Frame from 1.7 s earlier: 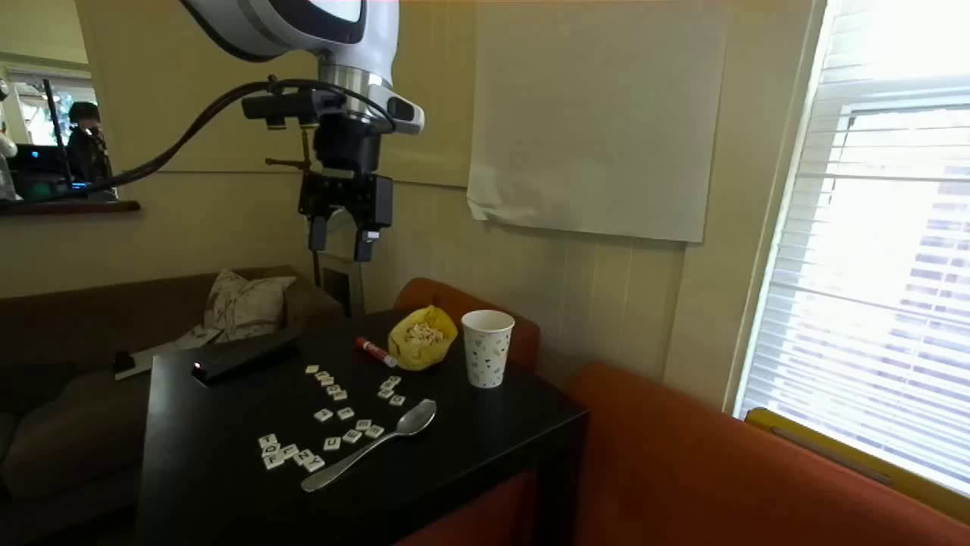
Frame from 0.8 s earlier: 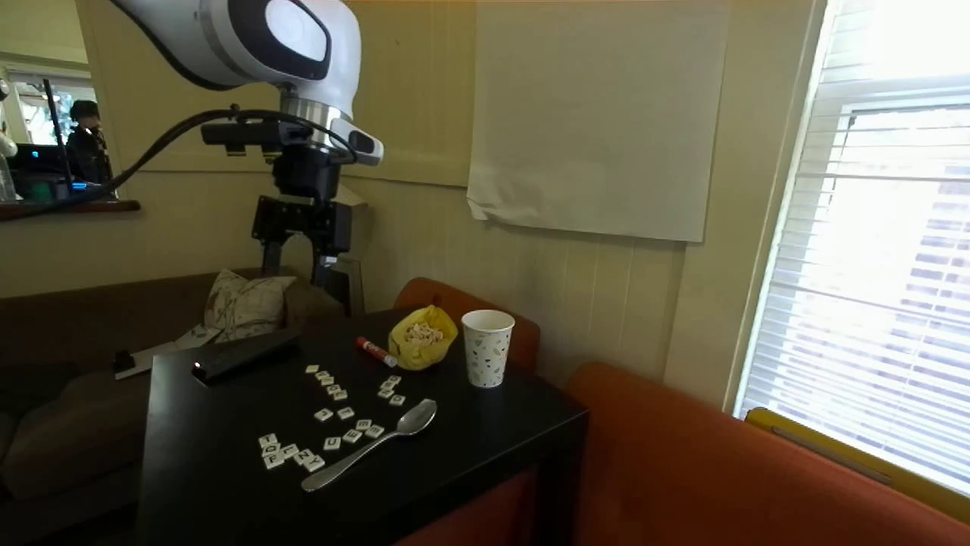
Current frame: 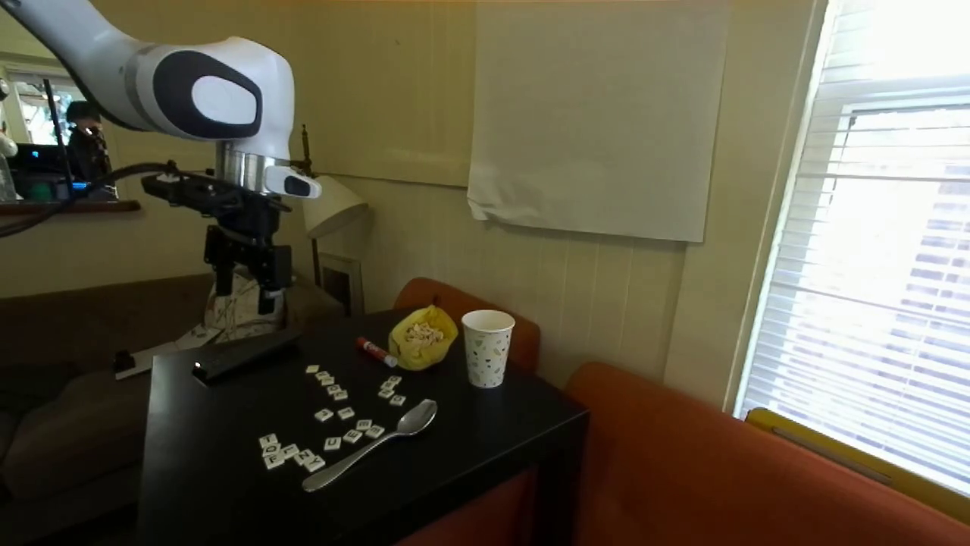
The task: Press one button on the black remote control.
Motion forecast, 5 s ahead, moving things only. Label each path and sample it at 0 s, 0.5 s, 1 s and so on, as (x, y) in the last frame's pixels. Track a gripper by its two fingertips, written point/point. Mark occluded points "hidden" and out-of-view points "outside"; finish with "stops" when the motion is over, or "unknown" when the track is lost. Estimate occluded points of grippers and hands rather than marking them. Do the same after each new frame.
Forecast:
gripper: (265, 313)/(227, 297) (265, 314)/(226, 299) (262, 290)/(224, 276) (234, 301)/(194, 287) (207, 318)/(186, 310) (223, 325)/(222, 325) (219, 335)/(219, 335) (210, 345)/(210, 345) (213, 352)/(213, 352) (220, 360)/(220, 359) (215, 363)/(215, 363)

